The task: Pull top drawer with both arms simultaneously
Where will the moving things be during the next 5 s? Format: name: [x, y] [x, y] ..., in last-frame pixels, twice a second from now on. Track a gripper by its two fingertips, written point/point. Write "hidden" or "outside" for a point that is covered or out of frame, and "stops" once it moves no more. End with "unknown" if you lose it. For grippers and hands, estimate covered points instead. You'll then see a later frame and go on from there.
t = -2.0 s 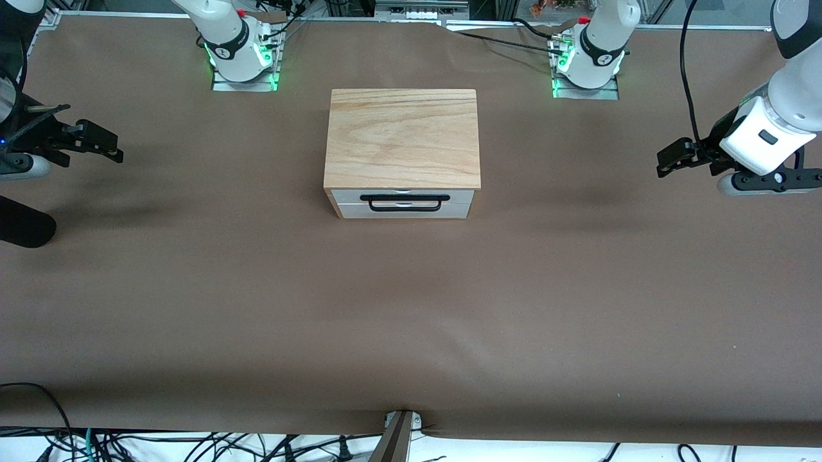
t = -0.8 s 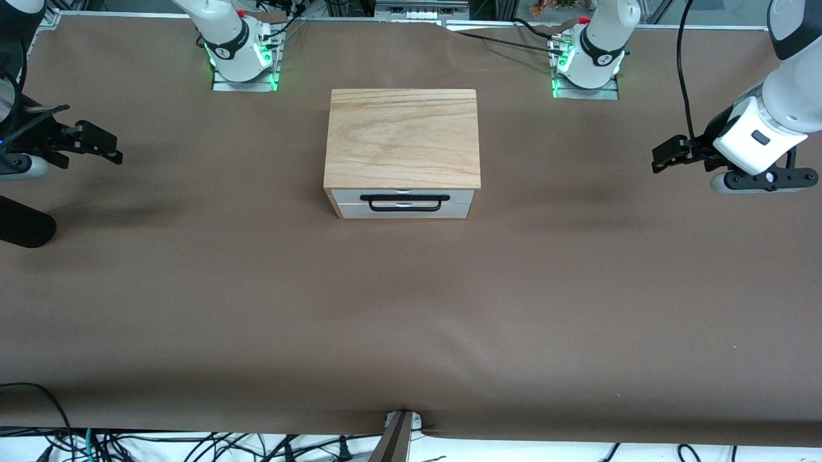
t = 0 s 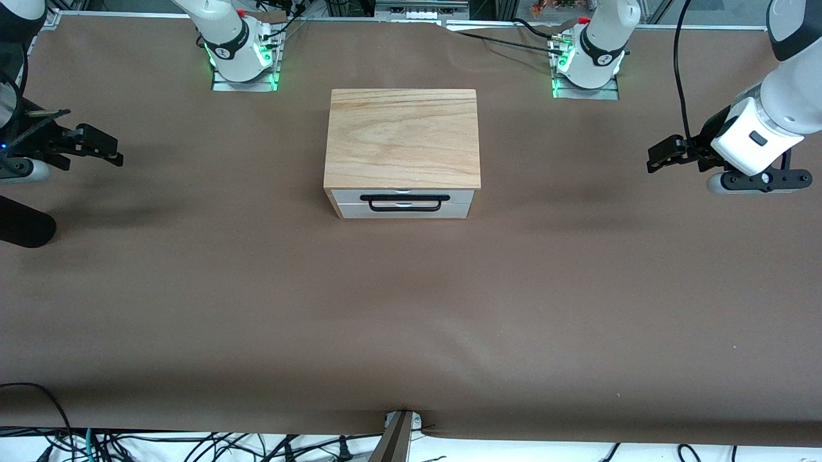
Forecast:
robot's left gripper: [650, 167]/[697, 166] [649, 168]/[696, 167] [633, 184]/[675, 183] [584, 244]/[618, 242] [522, 263]/[541, 265] [492, 259]/[501, 269] [446, 232]/[452, 241] [443, 209]/[445, 221] [438, 203]/[438, 213] stops
robot's right gripper: [70, 165]/[118, 162] [88, 165]/[135, 160] [148, 172]/[184, 163] [218, 192]/[240, 186] [297, 219]/[306, 214] [350, 218]/[354, 209] [371, 214]/[373, 204] [377, 207]/[378, 201] stops

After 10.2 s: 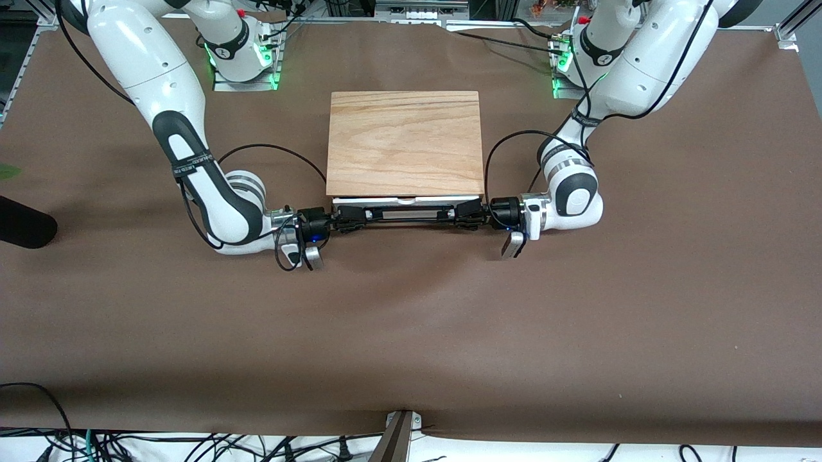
white-fronted wooden drawer with black handle: [406, 163] [406, 163] [404, 165] [403, 168] [403, 171] [402, 176] [401, 180] [401, 183] [400, 186] [399, 189] [399, 196]
robot's left gripper: [437, 217]/[436, 220] [437, 217]/[437, 220] [436, 217]/[436, 220] [437, 220]/[437, 223] [437, 222]/[437, 225] [438, 225]/[438, 228] [447, 235]/[447, 236] [448, 237]/[448, 237] [462, 246]/[462, 247] [473, 245]/[472, 254] [487, 244]/[486, 255]
robot's right gripper: [382, 216]/[382, 214] [382, 217]/[382, 214] [381, 217]/[381, 214] [379, 220]/[379, 218] [378, 222]/[379, 220] [378, 225]/[378, 223] [375, 233]/[375, 230] [375, 235]/[374, 232] [374, 237]/[374, 235] [373, 240]/[373, 238] [373, 247]/[373, 245]

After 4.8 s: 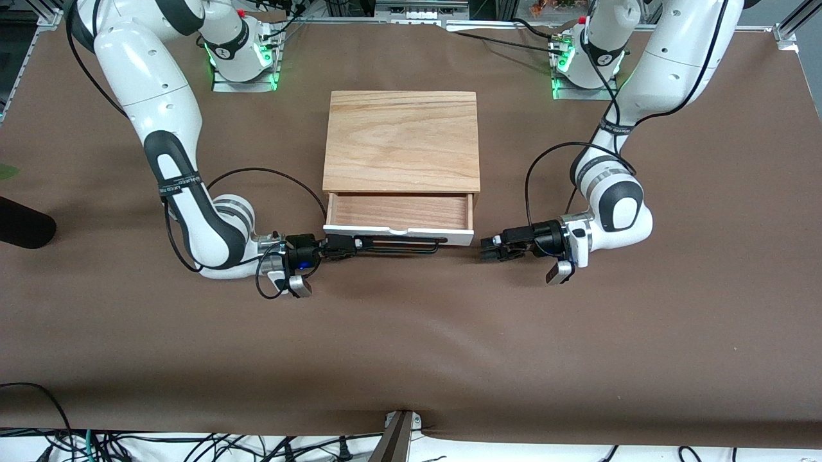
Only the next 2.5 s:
robot's left gripper: [481, 245]/[479, 257] [504, 242]/[504, 253] [511, 240]/[512, 251] [521, 236]/[531, 245] [562, 217]/[589, 225] [614, 200]/[655, 212]
robot's right gripper: [373, 245]/[373, 243] [372, 252]/[372, 250] [355, 274]/[353, 270] [317, 262]/[328, 251] [222, 215]/[258, 200] [97, 140]/[147, 133]

